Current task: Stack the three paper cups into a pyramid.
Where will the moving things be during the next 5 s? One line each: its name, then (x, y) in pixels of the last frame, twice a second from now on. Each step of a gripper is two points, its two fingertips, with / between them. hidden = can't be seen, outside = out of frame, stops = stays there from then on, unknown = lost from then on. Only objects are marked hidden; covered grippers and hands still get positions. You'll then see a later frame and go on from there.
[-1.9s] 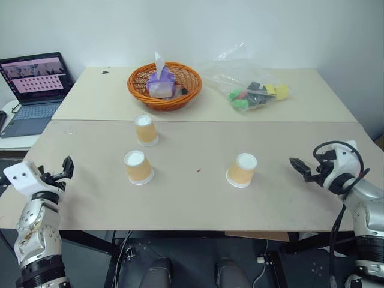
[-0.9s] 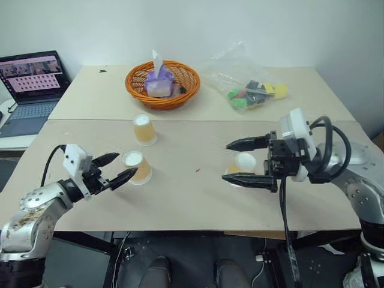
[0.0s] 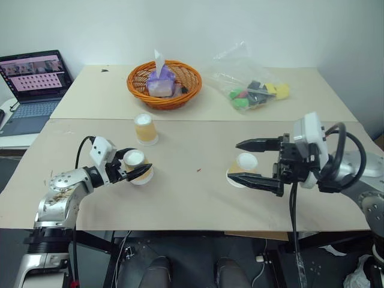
tan paper cup: (138, 167) (147, 164) (185, 164) (200, 165) (200, 165) (201, 165) (203, 165) (202, 165) (200, 164) stops
tan paper cup: (146, 130) (147, 130) (148, 129) (148, 129) (149, 129) (150, 129) (153, 128) (153, 127) (151, 124) (150, 120) (159, 136)
left gripper: (137, 149)/(152, 164) (144, 149)/(159, 160) (187, 149)/(197, 164) (204, 149)/(211, 172) (187, 112)/(200, 136) (147, 100)/(171, 110) (133, 131)/(156, 133) (142, 119)/(166, 120) (142, 114)/(162, 116) (142, 110)/(159, 114) (153, 124)/(168, 133)
right gripper: (235, 146)/(227, 175) (237, 146)/(228, 173) (246, 146)/(232, 173) (253, 144)/(237, 170) (245, 142)/(232, 168) (239, 141)/(227, 167) (235, 142)/(224, 167) (237, 142)/(225, 167) (238, 143)/(225, 168) (239, 147)/(226, 171) (244, 148)/(230, 171)

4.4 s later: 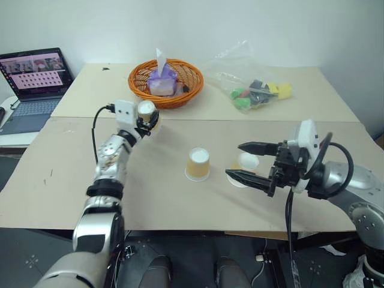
tan paper cup: (149, 116) (157, 133) (166, 149) (172, 162) (173, 165) (173, 166) (173, 166) (171, 166) stops
left gripper: (139, 107)/(158, 110) (151, 122)/(166, 129) (162, 136)/(175, 148) (172, 147)/(182, 163) (169, 148)/(179, 167) (165, 137)/(172, 159) (158, 118)/(164, 142) (157, 116)/(164, 140) (155, 123)/(161, 146) (155, 128)/(161, 151) (156, 133)/(162, 156)
right gripper: (238, 147)/(225, 171) (243, 148)/(229, 171) (247, 149)/(233, 171) (251, 149)/(236, 171) (251, 147)/(235, 169) (264, 150)/(249, 169) (287, 157)/(272, 172) (268, 154)/(254, 169) (256, 155)/(244, 170) (249, 153)/(237, 168) (244, 151)/(233, 166)

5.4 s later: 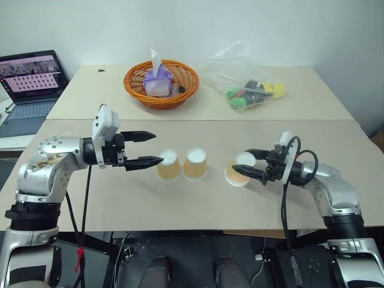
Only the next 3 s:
tan paper cup: (240, 169) (216, 146) (193, 122) (183, 140) (180, 145) stops
right gripper: (242, 152)/(232, 166) (216, 125)/(208, 145) (190, 99)/(185, 124) (178, 118)/(174, 140) (175, 124)/(171, 148) (172, 120)/(169, 144) (170, 99)/(168, 119)

